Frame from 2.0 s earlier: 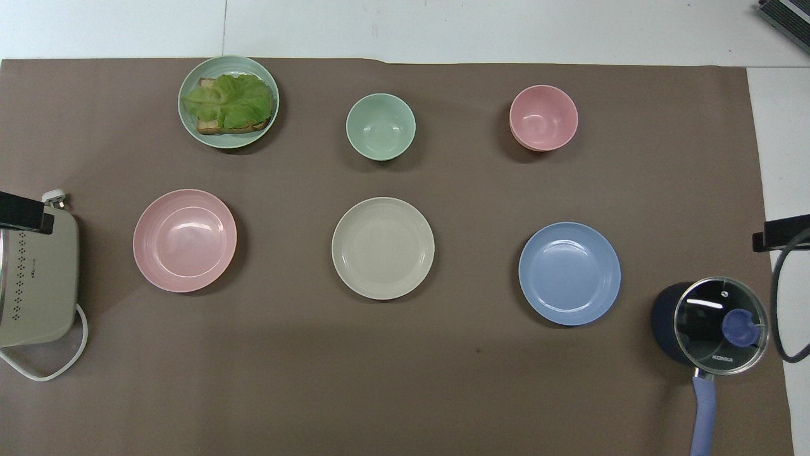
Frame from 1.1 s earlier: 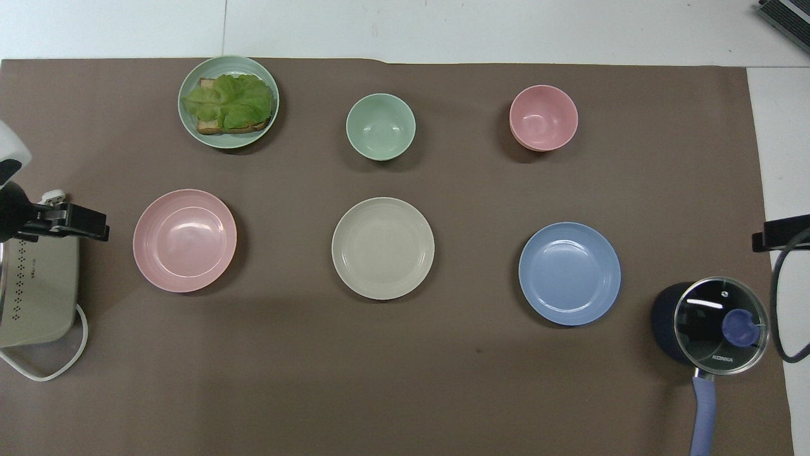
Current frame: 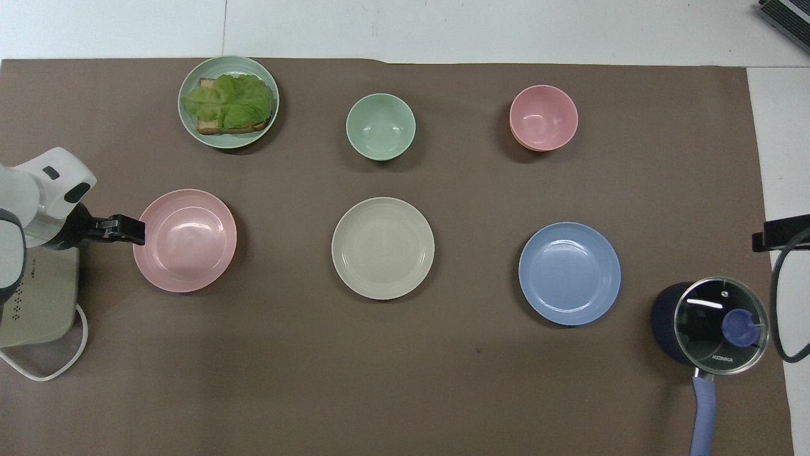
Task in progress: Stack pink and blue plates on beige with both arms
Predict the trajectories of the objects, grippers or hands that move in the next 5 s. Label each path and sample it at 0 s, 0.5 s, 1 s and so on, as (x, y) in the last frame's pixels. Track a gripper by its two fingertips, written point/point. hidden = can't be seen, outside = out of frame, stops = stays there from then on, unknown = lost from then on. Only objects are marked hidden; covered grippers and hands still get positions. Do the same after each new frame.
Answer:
pink plate: (185, 241) (185, 241) (185, 241) (190, 244) (190, 232) (233, 226) (329, 226) (385, 240) (380, 246) stops
left gripper: (143, 244)/(144, 233) (162, 251)/(163, 241) (156, 258)/(157, 248) (148, 262)/(151, 250) (137, 253)/(138, 243) (180, 254)/(181, 245) (279, 258)/(281, 245) (340, 269)/(346, 255) (339, 274)/(346, 260) (337, 275)/(350, 261) (326, 260)/(343, 247)

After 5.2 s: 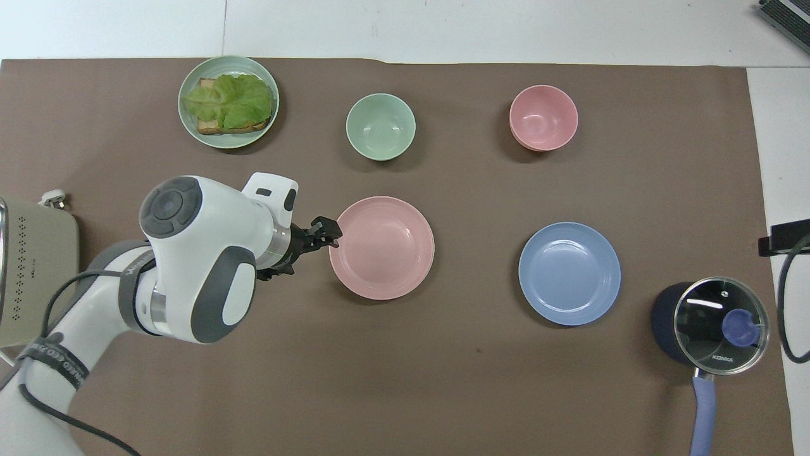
blue plate: (570, 274) (570, 274) (570, 274) (570, 274) (569, 269) (568, 257) (538, 239) (442, 225) (399, 231) (380, 245) (382, 248)
left gripper: (321, 253)/(339, 241) (154, 223)/(214, 201) (70, 216)/(140, 204) (6, 217)/(79, 213) (0, 210)/(65, 213) stops
right gripper: (758, 239)/(759, 255) (682, 222)/(683, 235) (623, 239)/(626, 251) (602, 267)/(606, 277) (605, 262)/(609, 271) (610, 240)/(614, 251) (583, 222)/(587, 234) (479, 214)/(481, 227) (433, 222)/(436, 234) (407, 232)/(411, 243) (410, 226)/(415, 240)

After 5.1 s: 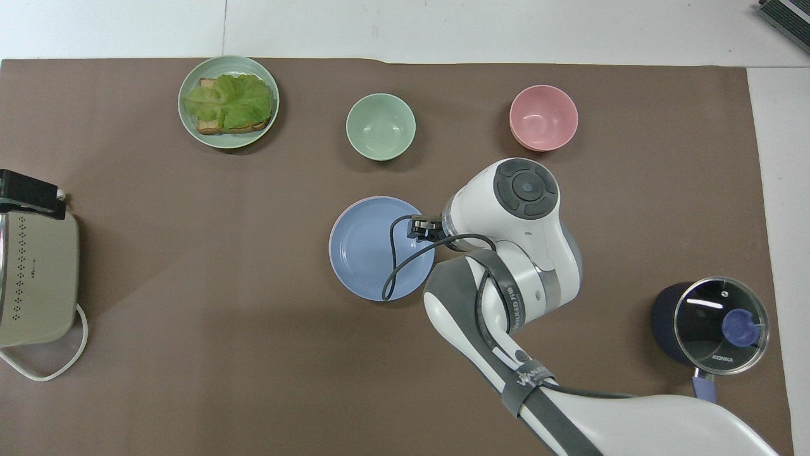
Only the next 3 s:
right gripper: (410, 225)/(415, 239) (454, 209)/(461, 223) (588, 188)/(591, 202) (675, 202)/(675, 217) (719, 214)/(720, 227) (732, 222)/(732, 236) (729, 227)/(730, 241)

